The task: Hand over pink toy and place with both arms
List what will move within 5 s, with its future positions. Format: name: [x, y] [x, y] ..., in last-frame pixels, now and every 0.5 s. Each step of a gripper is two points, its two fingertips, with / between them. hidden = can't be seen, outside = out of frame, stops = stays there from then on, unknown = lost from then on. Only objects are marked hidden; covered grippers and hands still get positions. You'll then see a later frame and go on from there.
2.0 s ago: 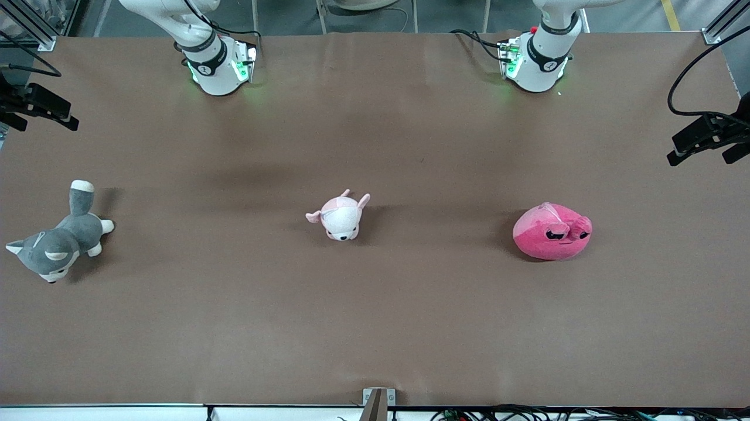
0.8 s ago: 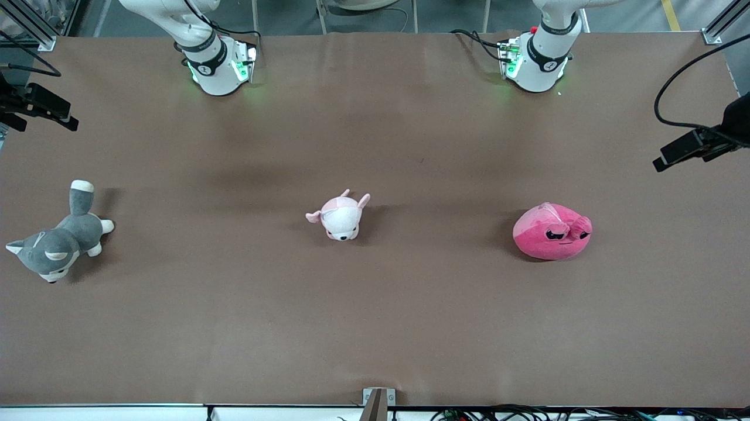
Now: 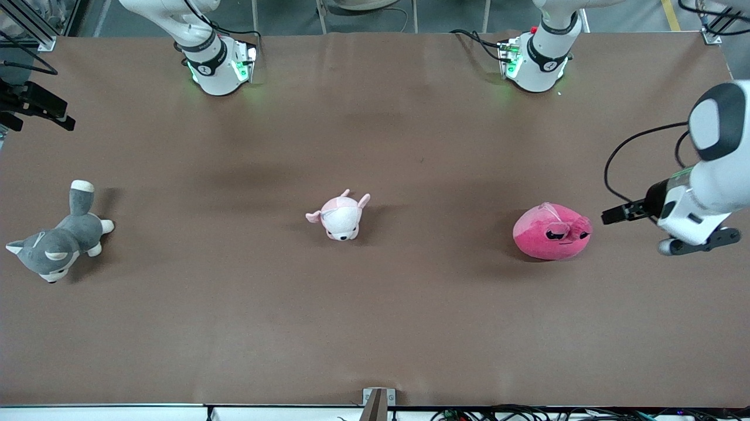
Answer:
bright pink round plush toy: [552, 232] [552, 232] [552, 232] [553, 232] [554, 233] [536, 205] [457, 164] [372, 132] [341, 127] [340, 131] [340, 134]
robot's left gripper: [605, 221]/[643, 212] [581, 229]/[614, 222] [579, 229]/[607, 223] [580, 227]/[594, 224] [583, 227]/[587, 226] [558, 194]/[562, 193] [466, 140]/[470, 139] [365, 96]/[370, 95] [333, 99]/[337, 99] [335, 105]/[339, 104] [337, 110]/[341, 109]
robot's right gripper: [23, 127]/[72, 126] [23, 127]/[71, 126] [24, 133]/[72, 132] [47, 166]/[92, 166] [59, 181]/[100, 190] [141, 169]/[165, 198] [227, 153]/[239, 190] [297, 129]/[306, 167] [309, 117]/[319, 155] [297, 108]/[310, 146] [291, 91]/[305, 129]

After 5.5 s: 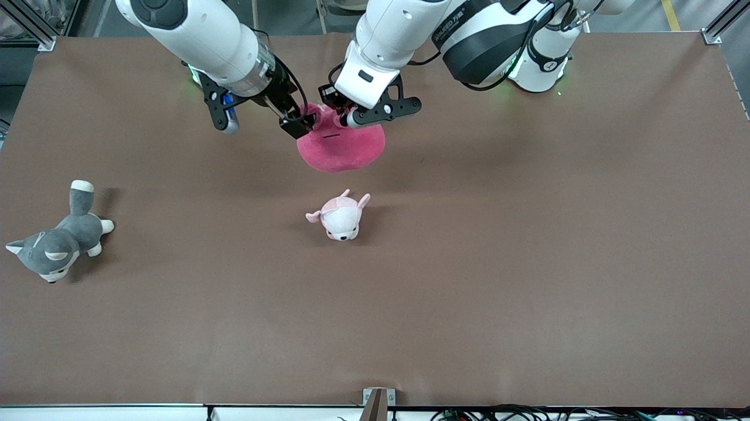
bright pink round plush toy: [340, 138] [340, 138] [340, 138] [302, 151] [215, 189] [206, 204] [197, 218] [190, 229] stops
robot's left gripper: [338, 110]/[342, 109] [338, 111]/[342, 110] [338, 111]/[342, 110] [328, 113]/[355, 107] [398, 99]/[440, 87] [539, 89]/[588, 84] [647, 117]/[696, 117] [657, 136]/[705, 136] [664, 139]/[712, 138] [670, 135]/[721, 133] [673, 134]/[725, 132]
robot's right gripper: [294, 91]/[309, 128] [308, 106]/[316, 128] [311, 117]/[313, 122] [294, 129]/[296, 134] [192, 170]/[194, 175] [177, 198]/[179, 201] [168, 211]/[172, 217] [135, 217]/[156, 233] [64, 239]/[103, 239] [41, 219]/[88, 218] [40, 218]/[87, 217]

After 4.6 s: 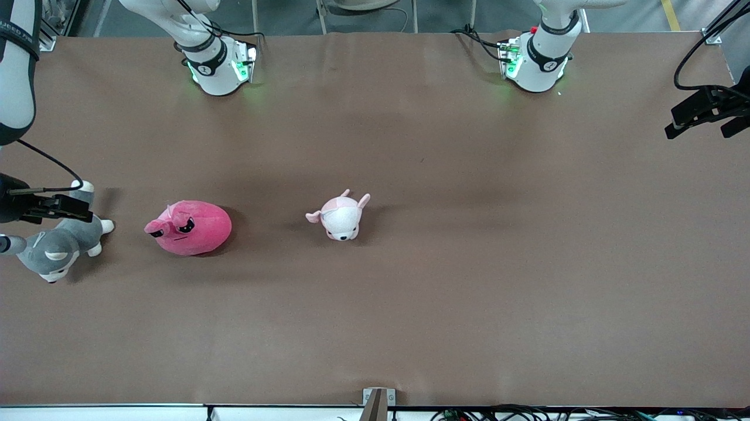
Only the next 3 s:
robot's right gripper: [41, 219]/[88, 218] [40, 216]/[87, 214] [28, 189]/[76, 191] [24, 165]/[72, 168] [26, 144]/[74, 146] [32, 141]/[80, 142] [32, 141]/[80, 142]

